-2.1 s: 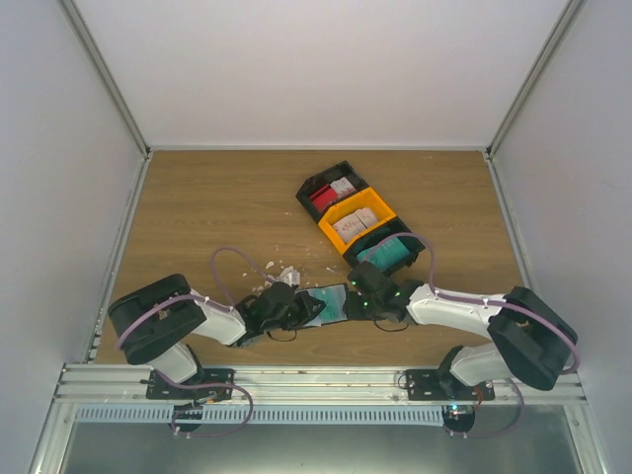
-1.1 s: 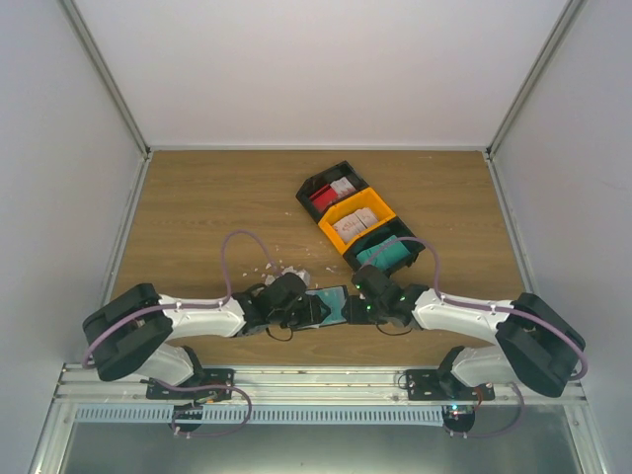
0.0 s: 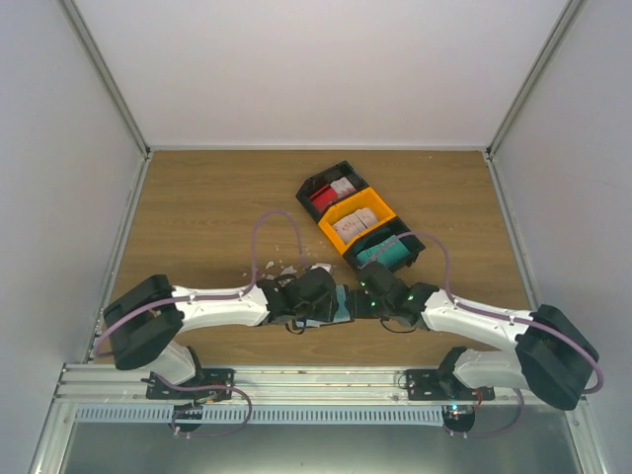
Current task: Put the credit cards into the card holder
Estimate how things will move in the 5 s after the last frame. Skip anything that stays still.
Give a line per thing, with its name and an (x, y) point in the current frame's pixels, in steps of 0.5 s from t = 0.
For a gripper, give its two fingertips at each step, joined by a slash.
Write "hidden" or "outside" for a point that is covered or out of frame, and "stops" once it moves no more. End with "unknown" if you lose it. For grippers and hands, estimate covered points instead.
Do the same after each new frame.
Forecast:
black card holder: (324, 306) (321, 308) (323, 304) (329, 298) stops
robot's left gripper: (322, 303)/(338, 306) (283, 303)/(302, 302) (288, 312)/(300, 311) (307, 307)/(317, 306) (307, 305)/(316, 304) (300, 275)/(316, 275) (322, 274)/(331, 275) (318, 284)/(320, 285) (308, 310)/(310, 310) (308, 282)/(321, 283) (311, 294)/(325, 295)
robot's right gripper: (346, 304)/(362, 304) (349, 298)/(362, 298) (349, 297)/(351, 297) (340, 285)/(341, 285) (326, 295)/(328, 295) (320, 297)/(332, 296) (331, 304)/(335, 304) (334, 311)/(338, 311) (337, 289)/(345, 289) (341, 281)/(354, 279) (335, 302)/(345, 301)

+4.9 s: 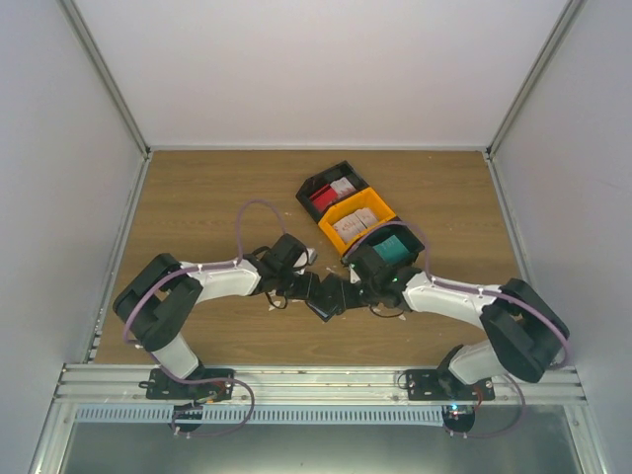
black card holder: (328, 297) (329, 297) (332, 279) (330, 215) (325, 200) (324, 203) (323, 210) (327, 245) (326, 286) (324, 307) (324, 309)
robot's left gripper: (310, 292)/(323, 293) (317, 297)/(326, 298) (321, 286)/(323, 287) (314, 222)/(316, 226) (308, 205)/(311, 209) (311, 210)/(314, 214) (299, 202)/(313, 222) (280, 235)/(295, 254) (292, 273)/(312, 271) (288, 285)/(310, 281) (286, 304)/(303, 301)
robot's right gripper: (333, 298)/(343, 297) (336, 303)/(346, 302) (342, 286)/(358, 285) (342, 220)/(365, 228) (336, 212)/(340, 225) (335, 203)/(340, 219) (337, 208)/(338, 211) (340, 238)/(343, 240) (335, 286)/(338, 288) (333, 299)/(349, 312) (340, 294)/(358, 293)

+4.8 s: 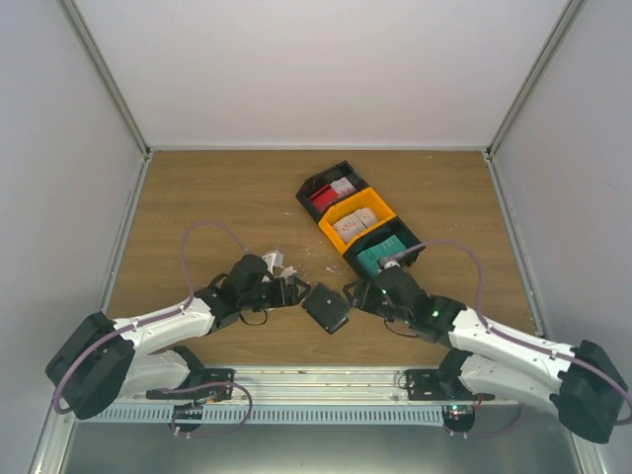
robot's left gripper: (288, 291)/(309, 288) (284, 314)/(300, 309) (292, 316)/(304, 312) (298, 310)/(307, 309) (299, 309)/(306, 308) (298, 309)/(305, 308) (300, 310)/(310, 309) (305, 309)/(317, 307) stops
robot's right gripper: (344, 288)/(363, 295) (342, 308)/(349, 306) (321, 322)/(326, 321) (332, 311)/(343, 307) (331, 318)/(345, 312) (344, 306)/(361, 303) (337, 287)/(358, 286) (325, 293)/(339, 289) (339, 296)/(340, 296) (330, 295)/(331, 295) (326, 300)/(327, 299)

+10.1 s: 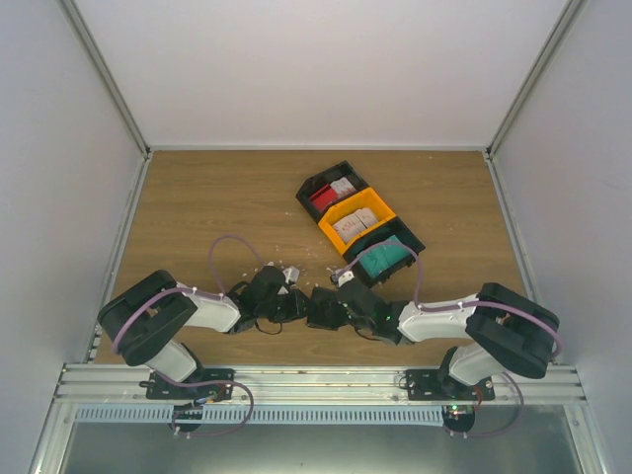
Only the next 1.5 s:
robot's left gripper: (312, 310)/(316, 309) (312, 309)/(317, 308) (292, 296)/(310, 293) (233, 227)/(268, 226)
robot's right gripper: (322, 308)/(323, 308) (320, 307)/(324, 306) (341, 259)/(367, 257) (418, 224)/(463, 231)

